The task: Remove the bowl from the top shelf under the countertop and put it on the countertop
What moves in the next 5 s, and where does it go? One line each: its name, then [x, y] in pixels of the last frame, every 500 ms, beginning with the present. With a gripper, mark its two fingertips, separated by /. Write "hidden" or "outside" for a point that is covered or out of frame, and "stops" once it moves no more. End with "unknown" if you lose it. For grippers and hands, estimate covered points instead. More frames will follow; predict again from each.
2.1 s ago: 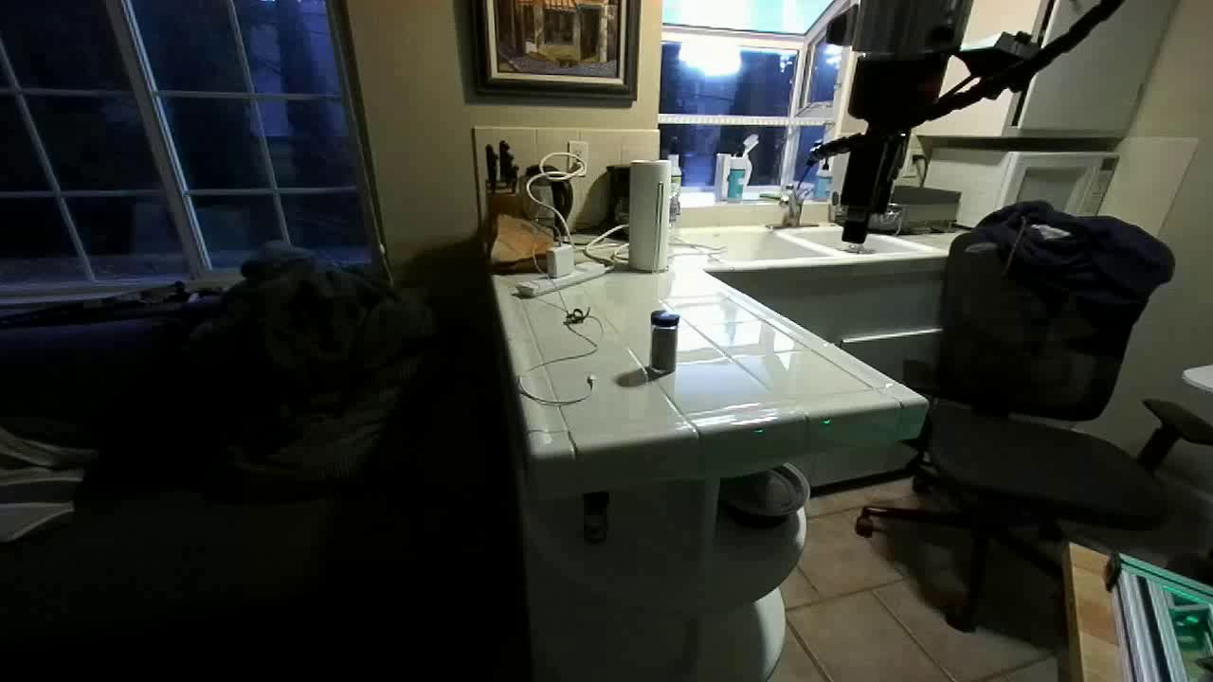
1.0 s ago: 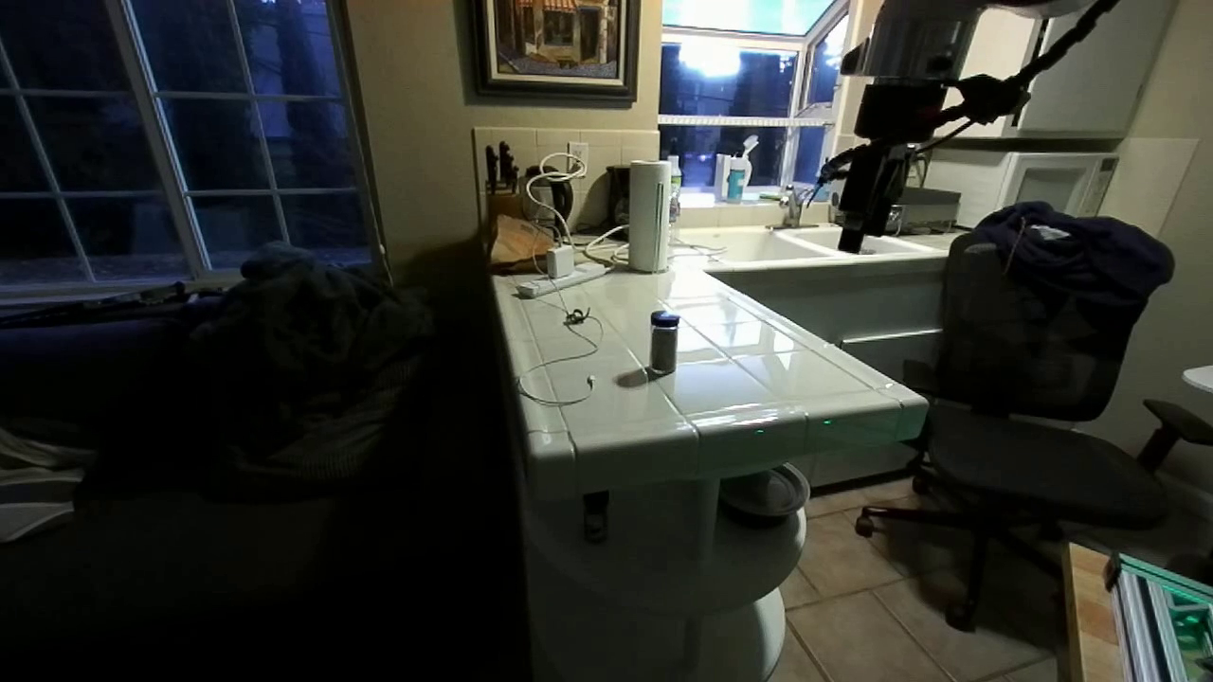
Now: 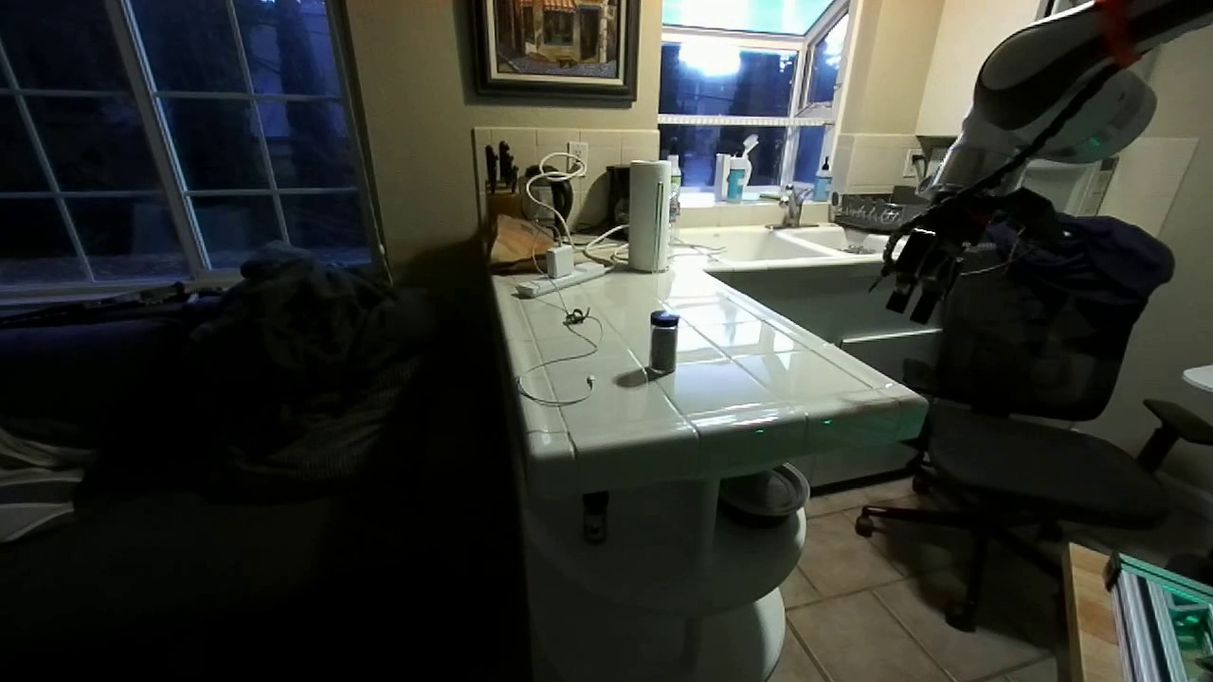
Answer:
gripper: [918, 324]/[897, 315] [922, 355]/[900, 340] [935, 386]/[911, 368] [934, 386]/[910, 369] [932, 386]/[907, 367] [918, 401]/[897, 378] [880, 437]/[861, 413] [848, 465]/[829, 439] [824, 478]/[806, 450] [823, 476]/[805, 448] [804, 485]/[785, 457]

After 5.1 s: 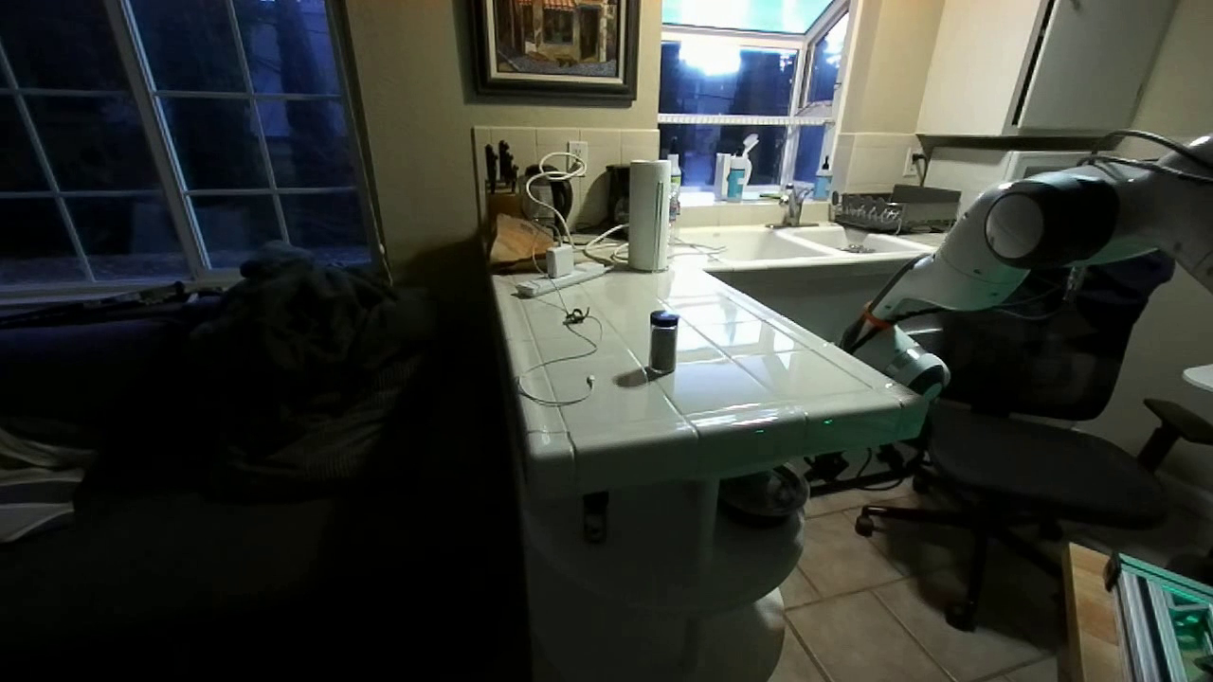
black bowl with clear lid: [762, 493] [759, 491] [756, 488] [758, 482] [799, 484] [872, 495] [927, 496] [962, 483] [1009, 473] [1054, 468] [1060, 437]
gripper: [801, 486]/[782, 459] [786, 486]/[778, 474] [787, 481]/[785, 479] [790, 477]/[788, 475] [816, 473]/[815, 470] [891, 481]/[890, 480] [930, 472]/[930, 471] [950, 456]/[951, 455] [982, 442]/[984, 440] [1011, 443]/[1014, 441] [1012, 413]/[1016, 411]

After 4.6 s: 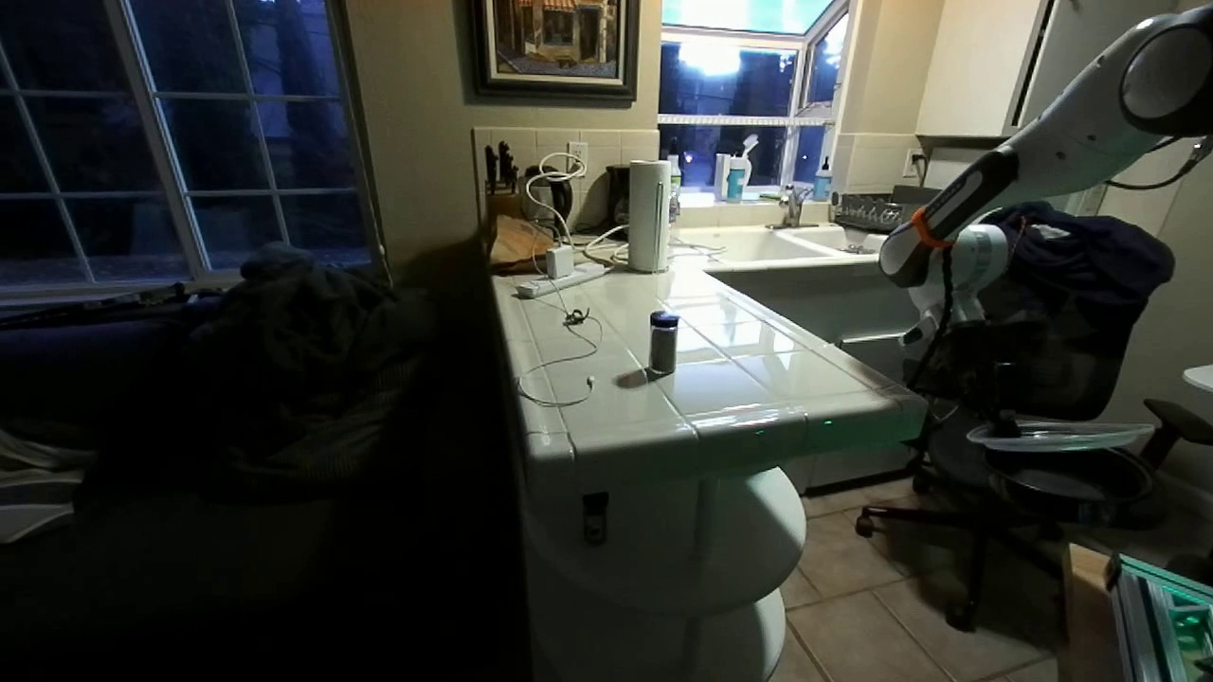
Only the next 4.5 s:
black bowl with clear lid: [1063, 468] [1060, 429] [969, 346] [849, 289] [738, 302] [696, 318] stops
gripper: [1013, 441]/[1016, 439] [1010, 402]/[1014, 400] [964, 333]/[967, 330] [857, 292]/[858, 288] [755, 312]/[753, 309] [737, 321]/[730, 311] [753, 327]/[734, 300] [816, 318]/[798, 301] [832, 271]/[816, 271] [890, 189]/[863, 189]

